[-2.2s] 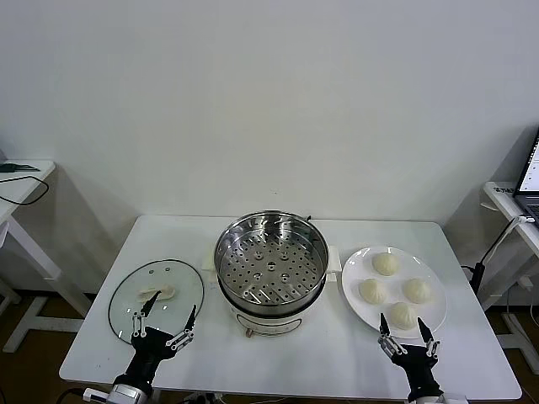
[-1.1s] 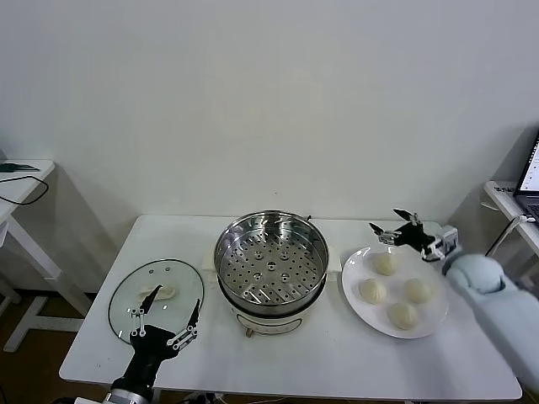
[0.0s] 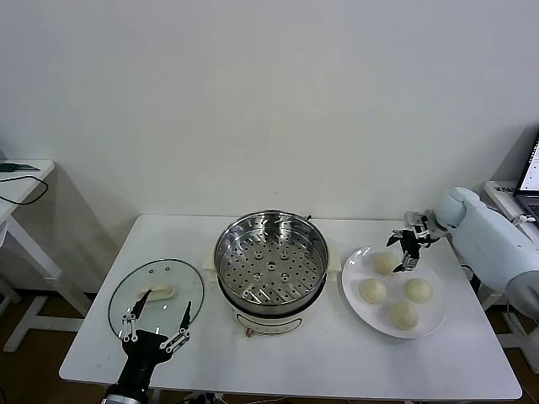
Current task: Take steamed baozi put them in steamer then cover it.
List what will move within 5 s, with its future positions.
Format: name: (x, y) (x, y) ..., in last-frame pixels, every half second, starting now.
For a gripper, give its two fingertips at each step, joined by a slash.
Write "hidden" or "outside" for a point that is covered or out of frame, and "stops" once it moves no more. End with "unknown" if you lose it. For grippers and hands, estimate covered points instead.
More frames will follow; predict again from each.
white baozi: (386, 263) (385, 262) (378, 241) (336, 213) (301, 212) (286, 225) (270, 239) stops
robot's left gripper: (147, 292)/(189, 304) (147, 293)/(189, 304) (150, 293)/(192, 304) (150, 292)/(192, 302) (150, 288)/(192, 299) (147, 287)/(190, 297) (139, 286)/(182, 295) (131, 284)/(175, 292) (130, 281)/(175, 290) stops
robot's right gripper: (391, 249)/(398, 275) (386, 254)/(394, 275) (380, 234)/(390, 254) (319, 198)/(339, 213) (274, 222)/(299, 229) (264, 238)/(288, 242) (258, 239)/(288, 245) (288, 206)/(314, 226) (369, 227)/(382, 255) (381, 264)/(390, 291) (374, 272)/(381, 299)

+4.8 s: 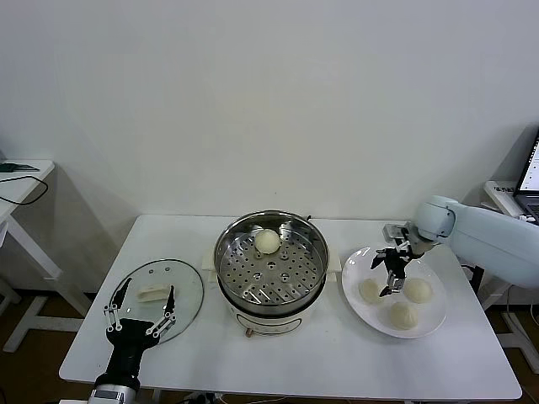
white baozi: (372, 291) (372, 291) (371, 290) (366, 263) (335, 241) (279, 243) (248, 259) (241, 267) stops
robot's left gripper: (127, 280)/(172, 288) (132, 280)/(176, 288) (132, 281)/(176, 289) (133, 278)/(177, 286) (133, 273)/(178, 282) (132, 271)/(177, 279) (133, 272)/(177, 280) (133, 273)/(177, 281) (133, 274)/(177, 282) (137, 275)/(181, 284) (137, 281)/(180, 289)
robot's right gripper: (377, 270)/(384, 297) (372, 276)/(380, 303) (373, 280)/(380, 302) (370, 261)/(377, 281) (332, 220)/(343, 240) (275, 231)/(287, 251) (245, 251)/(257, 271) (239, 256)/(253, 280) (254, 234)/(271, 260) (359, 226)/(378, 253) (399, 280)/(417, 310)

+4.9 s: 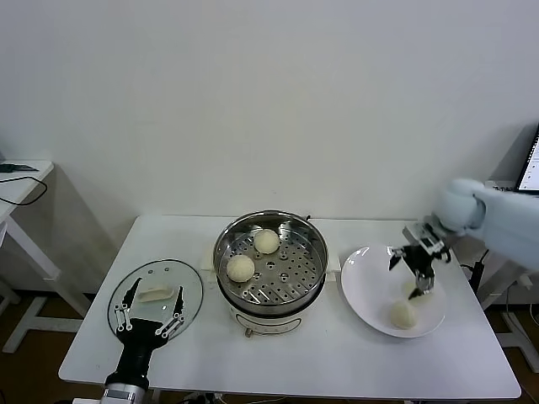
white baozi: (403, 316) (403, 316) (403, 315) (387, 296) (352, 252) (308, 248) (283, 271) (275, 285) (271, 290) stops
robot's left gripper: (137, 280)/(181, 288) (136, 283)/(179, 291) (135, 283)/(178, 291) (132, 282)/(176, 290) (134, 278)/(177, 287) (131, 276)/(175, 284) (129, 274)/(174, 282) (123, 274)/(168, 280) (120, 273)/(166, 279) (121, 272)/(167, 279) (125, 274)/(170, 281)
robot's right gripper: (397, 272)/(415, 302) (399, 294)/(416, 324) (402, 299)/(417, 329) (399, 301)/(411, 323) (363, 241)/(379, 260) (293, 238)/(318, 249) (272, 274)/(300, 273) (265, 287)/(293, 282) (258, 292)/(292, 286) (266, 264)/(301, 262) (339, 209)/(361, 235)

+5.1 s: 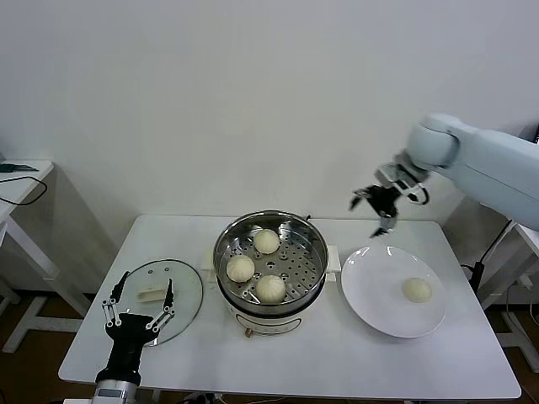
white baozi: (417, 290) (417, 290) (417, 290) (412, 281) (403, 265) (394, 249) (353, 250) (312, 251) (296, 256) stops
robot's left gripper: (125, 274)/(170, 281) (124, 277)/(169, 284) (124, 278)/(169, 286) (123, 279)/(168, 286) (122, 278)/(167, 285) (123, 275)/(168, 283) (121, 272)/(167, 279) (117, 271)/(163, 278) stops
robot's right gripper: (357, 212)/(376, 239) (404, 254)/(416, 281) (412, 272)/(421, 300) (414, 278)/(422, 303) (415, 277)/(422, 298) (394, 243)/(403, 263) (331, 216)/(344, 236) (299, 235)/(312, 254) (294, 249)/(307, 266) (291, 250)/(306, 272) (278, 229)/(294, 257)

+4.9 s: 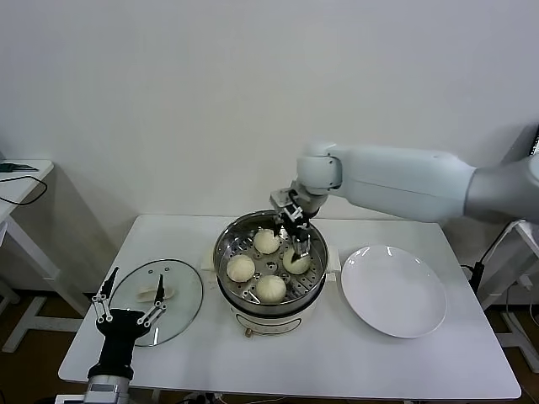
glass lid with white handle: (156, 302) (156, 302) (156, 302) (156, 302) (156, 302) (156, 302) (156, 302) (156, 302) (156, 302) (152, 298) (141, 274)
robot's left gripper: (114, 270)/(160, 277) (120, 265)/(165, 273) (119, 257)/(163, 267) (130, 270)/(158, 287) (140, 286)/(155, 304) (144, 286)/(154, 303) (144, 277)/(154, 295) (146, 269)/(156, 287) (148, 270)/(154, 283) (151, 276)/(153, 278) (133, 256)/(135, 259)
robot's right gripper: (283, 238)/(299, 264) (275, 164)/(275, 199) (362, 133)/(331, 153) (412, 208)/(377, 210) (425, 251)/(390, 247) (428, 262)/(392, 257) (426, 262)/(391, 258) (425, 263)/(390, 259) (426, 260)/(391, 256) (425, 258)/(389, 254) (419, 258)/(384, 254)

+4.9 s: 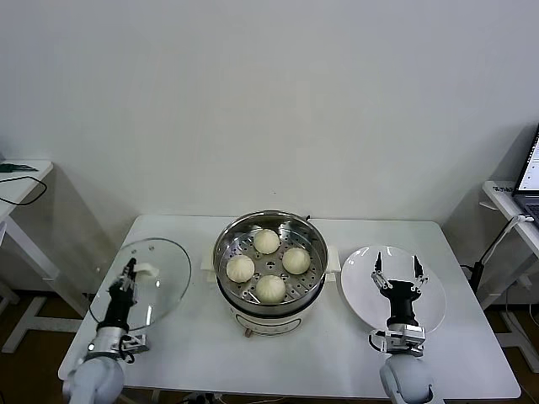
glass lid with white handle: (140, 284) (147, 231) (199, 241) (251, 251) (272, 256) stops
robot's left gripper: (139, 264)/(141, 267) (127, 209)/(129, 211) (206, 199)/(209, 202) (259, 215)/(260, 219) (271, 223)/(272, 226) (271, 224)/(271, 227) (271, 226)/(271, 229) (272, 228)/(272, 232) (269, 223)/(270, 240) (257, 223)/(262, 247) (192, 224)/(220, 247)
robot's right gripper: (419, 259)/(384, 255) (422, 258)/(386, 253) (429, 259)/(393, 254) (435, 260)/(399, 254) (435, 260)/(399, 254) (433, 260)/(398, 254) (432, 259)/(397, 253) (431, 258)/(396, 252) (432, 257)/(396, 251) (432, 255)/(396, 250) (424, 265)/(390, 260)

